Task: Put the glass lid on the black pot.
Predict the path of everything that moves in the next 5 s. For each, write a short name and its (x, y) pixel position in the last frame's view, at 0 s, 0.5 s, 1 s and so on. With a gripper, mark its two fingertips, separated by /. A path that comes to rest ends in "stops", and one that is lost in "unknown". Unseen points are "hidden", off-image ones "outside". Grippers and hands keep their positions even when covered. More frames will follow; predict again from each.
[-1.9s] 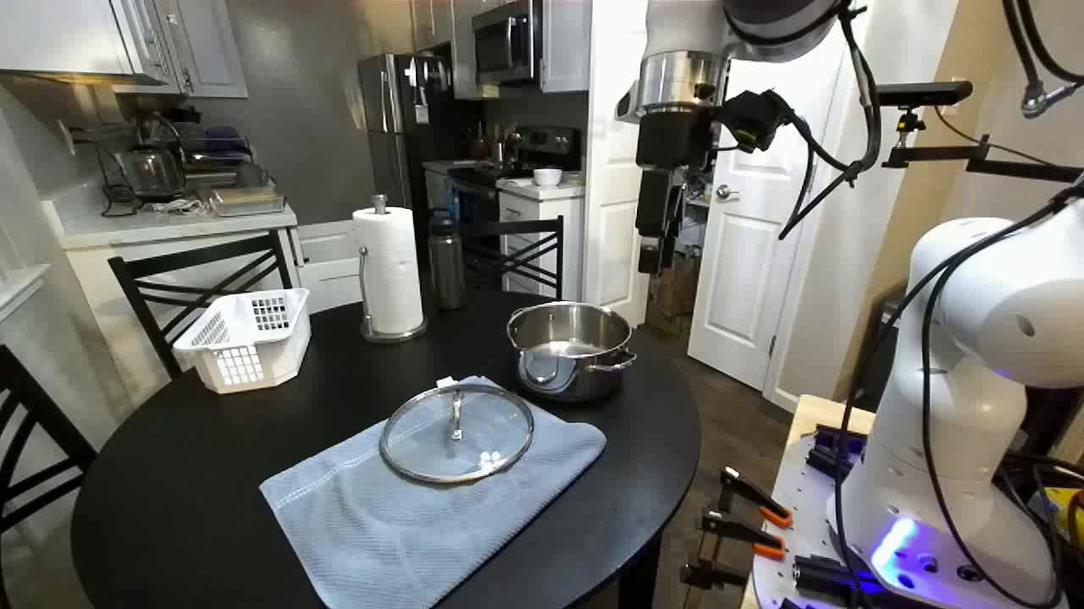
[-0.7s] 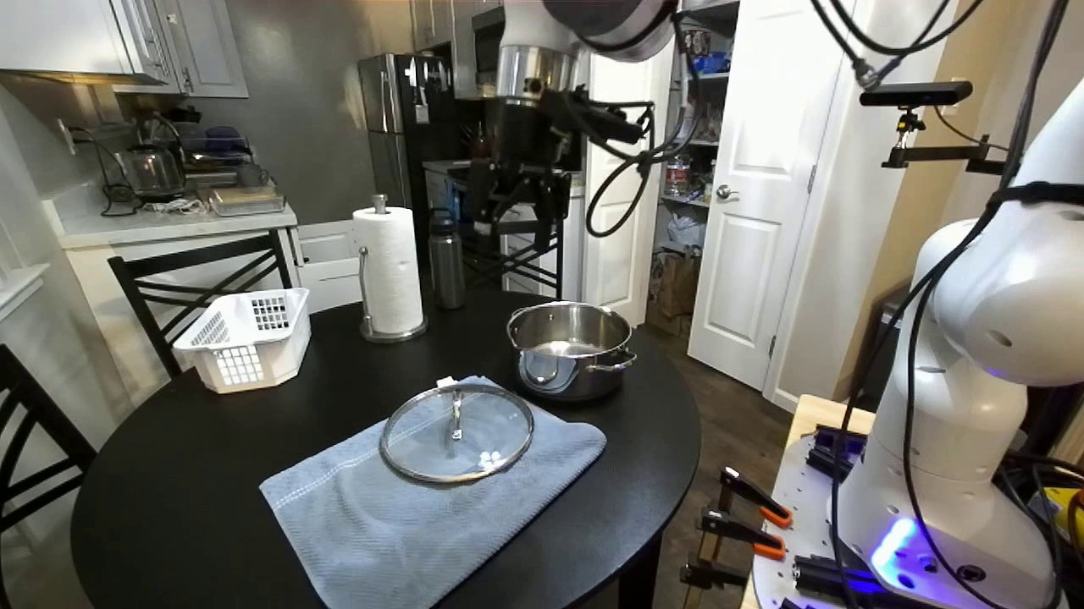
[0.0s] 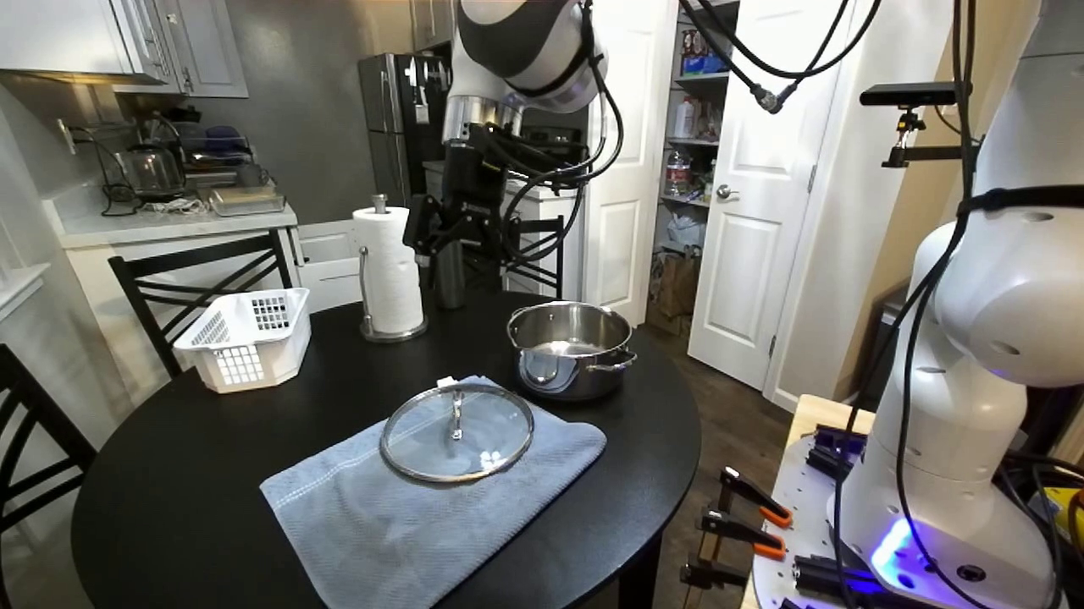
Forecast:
glass lid: (457, 431) (457, 431) (457, 431) (457, 431) (457, 431) (457, 431) (457, 431) (457, 431) (457, 431) (451, 431) (445, 398)
gripper: (488, 293)/(430, 289) (472, 306)/(411, 301) (457, 345)/(394, 336) (479, 390)/(422, 384) (490, 387)/(436, 386) (492, 394)/(439, 400) (491, 398)/(440, 406) (488, 398)/(439, 405) (477, 405)/(452, 409) (460, 407)/(450, 409) (445, 396)/(435, 396)

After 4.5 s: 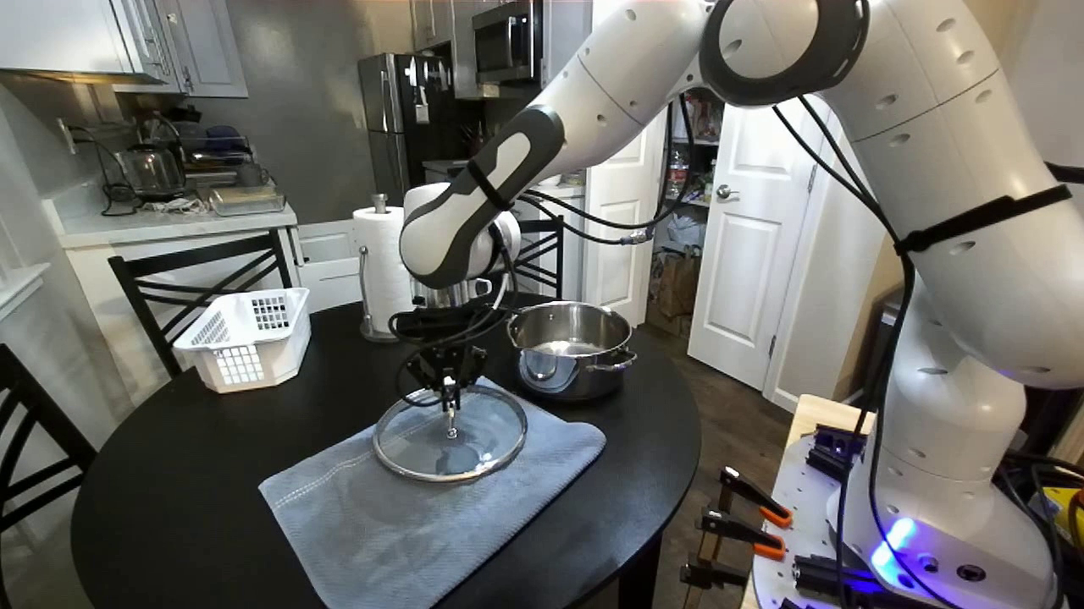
glass lid: (451, 431) (445, 396) (439, 360) (450, 335) (495, 329) (540, 323) (564, 320) (570, 320) stops
gripper: (459, 407)/(449, 409) (445, 394)/(434, 394) (435, 343)/(424, 342) (467, 303)/(457, 301) (522, 296)/(514, 294) (559, 301)/(552, 298) (572, 300)/(566, 296) (584, 297)/(578, 294) (584, 300)/(578, 297) stops

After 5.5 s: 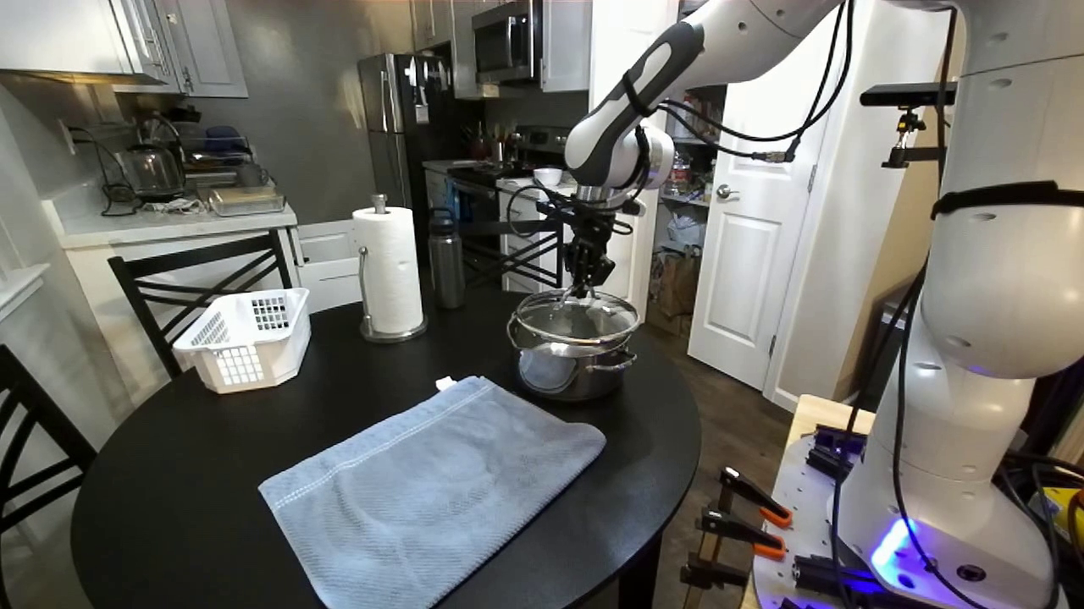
glass lid: (576, 316) (571, 320) (565, 323) (562, 325) (566, 329) (566, 332) stops
gripper: (581, 299)/(576, 296) (574, 301)/(569, 298) (567, 309)/(562, 306) (563, 309)/(559, 307) (569, 316)/(564, 314) (569, 318)/(564, 316) (561, 318)/(556, 316) (561, 318)/(555, 316) (559, 314)/(554, 312) (560, 316)/(554, 314) (567, 310)/(544, 301)

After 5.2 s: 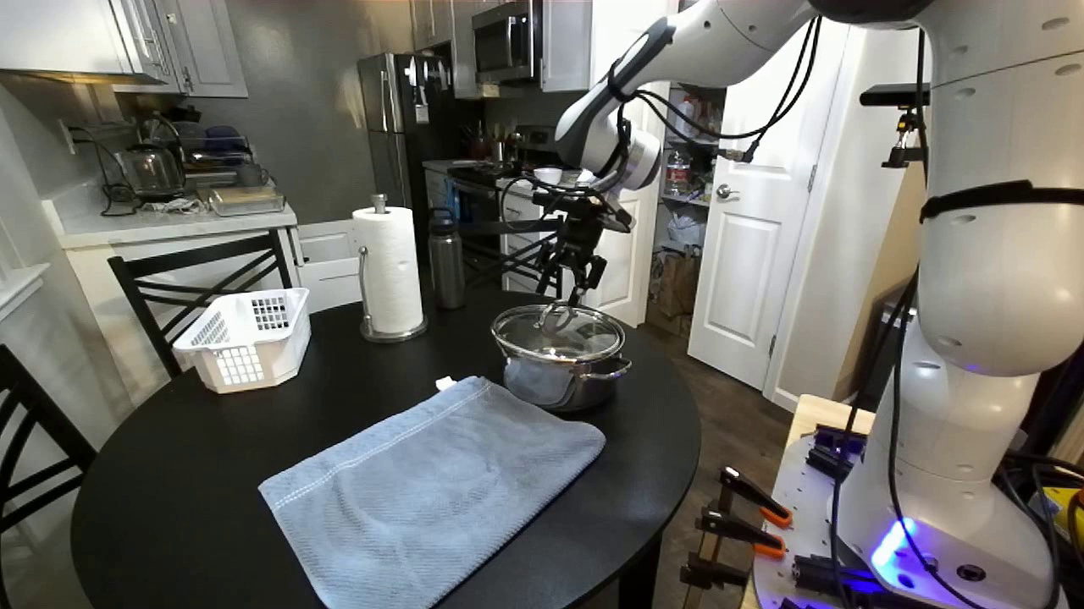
gripper: (570, 307)/(542, 296) (567, 309)/(541, 299) (557, 309)/(547, 305) (558, 309)/(552, 307) (561, 310)/(555, 308) (564, 307)/(549, 304) (573, 303)/(540, 295) (578, 309)/(540, 300) (572, 317)/(549, 312) (565, 314)/(558, 312) (565, 312)/(558, 310)

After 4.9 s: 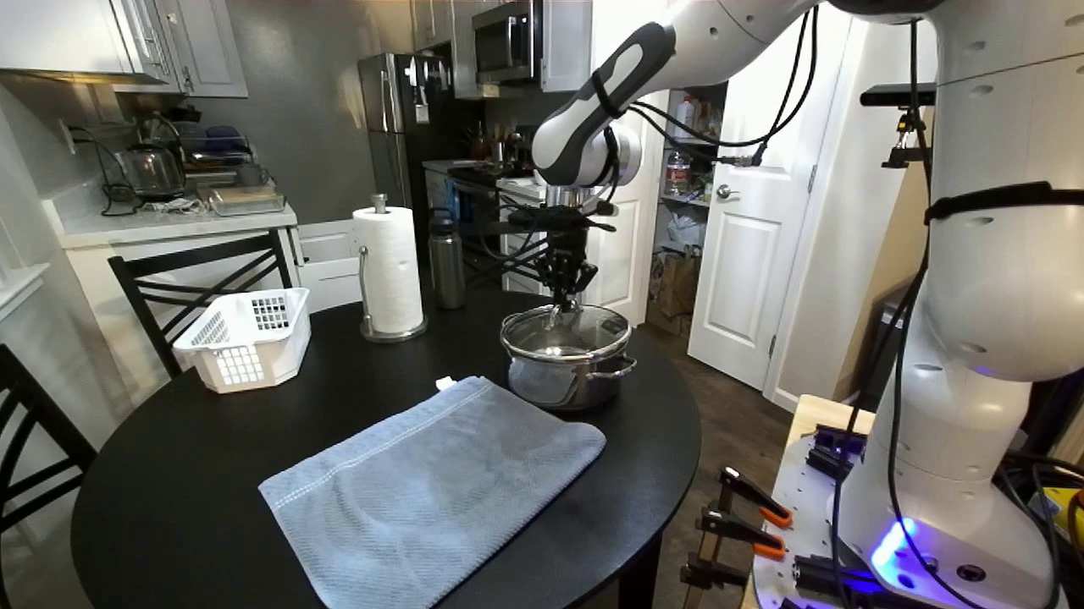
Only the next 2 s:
gripper: (566, 312)/(559, 311) (562, 310)/(555, 308) (561, 314)/(553, 312) (567, 303)/(543, 293) (576, 289)/(540, 273)

